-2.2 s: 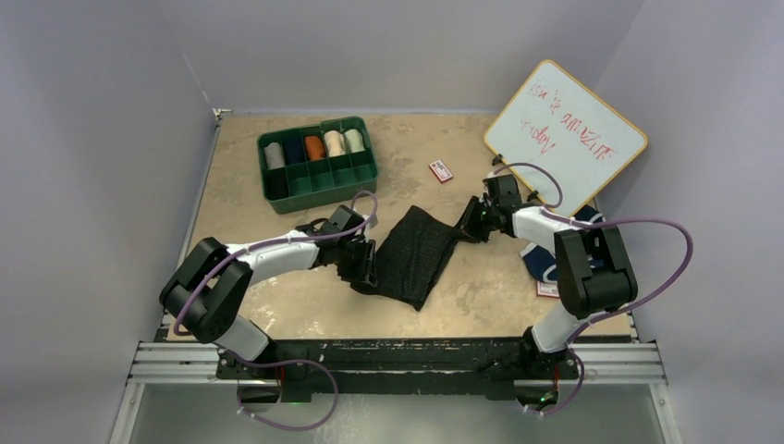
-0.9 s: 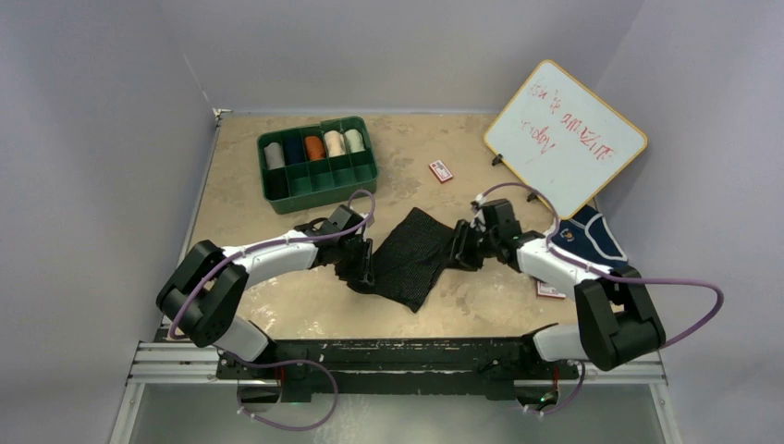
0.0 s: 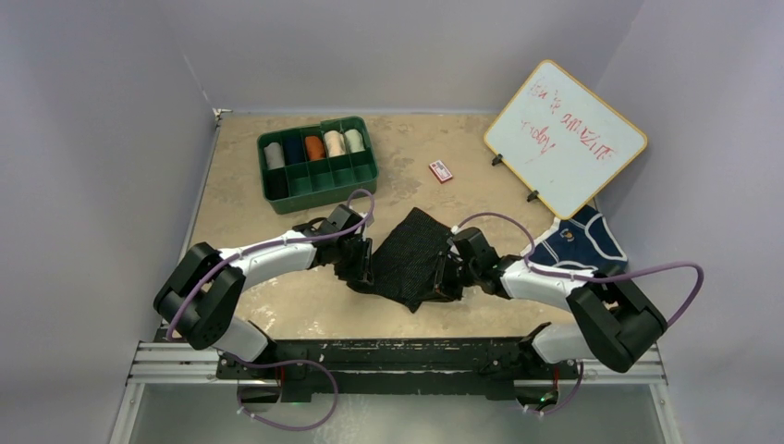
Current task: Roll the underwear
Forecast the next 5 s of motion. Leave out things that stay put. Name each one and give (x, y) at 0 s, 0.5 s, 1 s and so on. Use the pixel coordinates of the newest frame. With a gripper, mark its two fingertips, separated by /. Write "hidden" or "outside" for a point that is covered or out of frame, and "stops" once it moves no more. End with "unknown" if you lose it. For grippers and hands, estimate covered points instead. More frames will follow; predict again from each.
robot's left gripper: (365, 281)/(373, 281) (365, 281)/(373, 281) (364, 280)/(372, 280) (360, 279)/(368, 280) (366, 264)/(379, 265) (375, 271)/(386, 271) (364, 279)/(375, 280) (364, 281)/(376, 282) (367, 296)/(377, 297) (362, 285)/(375, 286) (404, 278)/(416, 280)
robot's right gripper: (417, 296)/(420, 298) (418, 300)/(421, 301) (415, 299)/(415, 299) (415, 309)/(416, 310) (417, 257)/(429, 259) (441, 247)/(450, 249) (433, 233)/(444, 234) (406, 210)/(411, 211) (403, 208)/(409, 209) (413, 190)/(426, 191) (433, 230)/(441, 232)

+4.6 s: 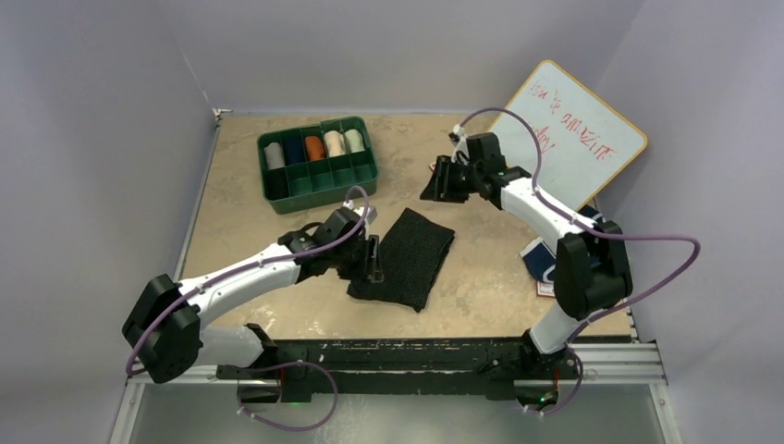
robot's left gripper: (370, 277)/(383, 278) (410, 285)/(421, 287) (406, 301)/(417, 304) (399, 290)/(411, 294) (393, 290)/(406, 294) (391, 288)/(404, 293) (411, 288)/(423, 294) (425, 304)/(436, 313) (420, 305)/(429, 313) (422, 306)/(424, 308) (428, 305)/(429, 306)
robot's right gripper: (421, 197)/(432, 199) (435, 232)/(443, 233) (436, 233)/(448, 234) (451, 228)/(468, 233) (448, 235)/(459, 241) (450, 238)/(451, 239) stops

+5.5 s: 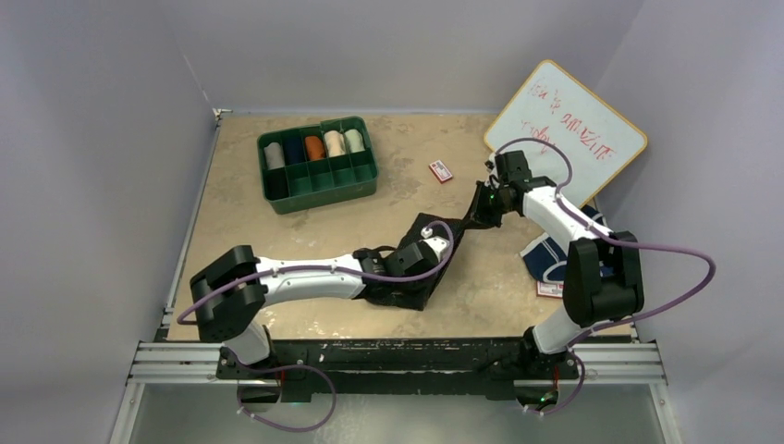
black striped underwear: (416, 261) (413, 253) (405, 247) (399, 246) (394, 246) (391, 248) (390, 249) (385, 249) stops
robot's left gripper: (425, 302)/(426, 302) (416, 288)/(417, 289) (404, 278)/(406, 278) (397, 275)/(398, 275) (390, 276)/(392, 276) (388, 275)/(389, 275) (381, 275)/(383, 275) (372, 273)/(374, 273) (363, 270)/(371, 270) (357, 265)/(377, 266) (356, 266)/(377, 269)
robot's right gripper: (462, 225)/(463, 226) (452, 215)/(453, 216) (434, 202)/(435, 203) (414, 195)/(414, 195) (400, 198)/(401, 198) (393, 198)/(397, 199) (389, 183)/(398, 186) (402, 216)/(408, 218) (395, 238)/(400, 239) (402, 245)/(409, 246) (404, 249)/(411, 250)

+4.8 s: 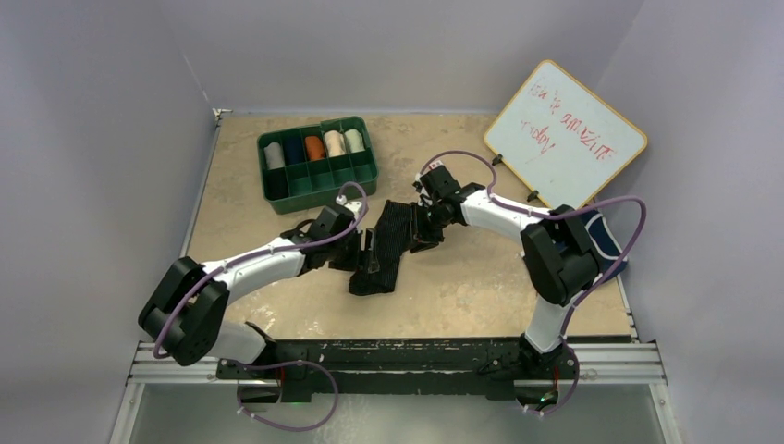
black striped underwear: (382, 249) (383, 249) (383, 249) (384, 249) (385, 249) (396, 252) (409, 265) stops
robot's left gripper: (356, 265)/(378, 267) (361, 269)/(371, 271) (365, 270)/(366, 270) (356, 269)/(369, 271) (353, 261)/(369, 262) (359, 256)/(375, 258) (370, 263)/(384, 265) (391, 295)/(401, 298) (385, 295)/(395, 299) (375, 293)/(385, 297) (375, 287)/(388, 291)
robot's right gripper: (404, 249)/(411, 250) (404, 249)/(411, 250) (404, 250)/(412, 251) (398, 228)/(404, 228) (395, 214)/(400, 213) (420, 226)/(426, 226) (423, 235)/(432, 236) (426, 248)/(430, 248) (437, 253)/(441, 253) (447, 254)/(451, 254) (442, 244)/(453, 243)

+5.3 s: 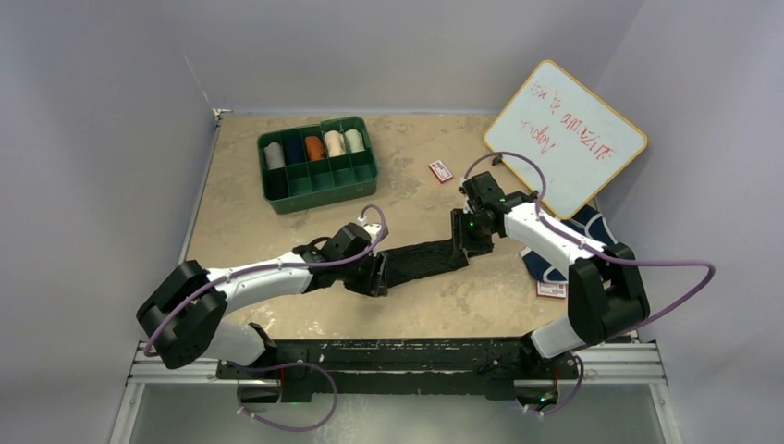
robot's left gripper: (374, 288)/(387, 292) (379, 285)/(386, 286) (379, 285)/(380, 286) (379, 285)/(380, 286) (376, 284)/(377, 285) (369, 283)/(377, 286) (374, 281)/(386, 285) (390, 301)/(400, 304) (384, 290)/(393, 290) (369, 263)/(377, 263) (370, 247)/(378, 248)
robot's right gripper: (452, 254)/(467, 254) (452, 258)/(465, 259) (457, 261)/(469, 261) (460, 260)/(466, 260) (467, 259)/(467, 259) (463, 255)/(470, 255) (435, 208)/(446, 207) (432, 226)/(442, 225) (446, 251)/(456, 250) (429, 272)/(438, 273) (419, 282)/(428, 283)

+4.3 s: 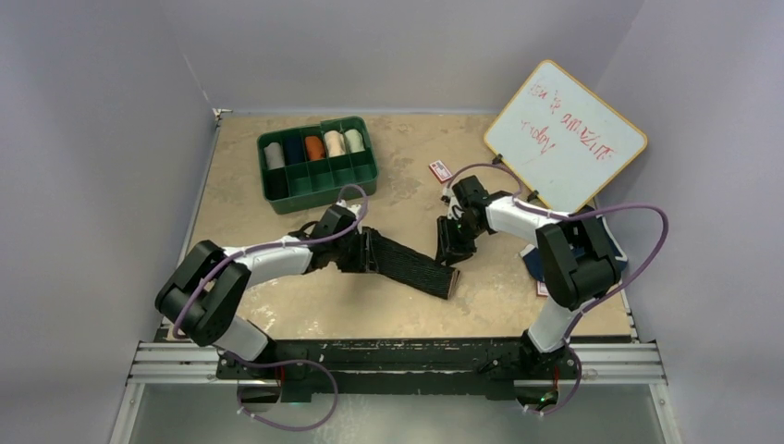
robot's left gripper: (368, 269)/(377, 269) (368, 252)/(377, 252) (382, 233)/(390, 235) (368, 239)/(379, 241) (356, 268)/(367, 268) (350, 291)/(362, 289) (363, 307)/(374, 305) (371, 304)/(382, 301) (380, 304)/(389, 301) (380, 307)/(389, 304) (382, 307)/(384, 306)
robot's right gripper: (437, 264)/(446, 264) (422, 279)/(431, 281) (411, 288)/(419, 290) (414, 288)/(430, 292) (406, 299)/(419, 305) (408, 306)/(414, 309) (409, 309)/(410, 310) stops

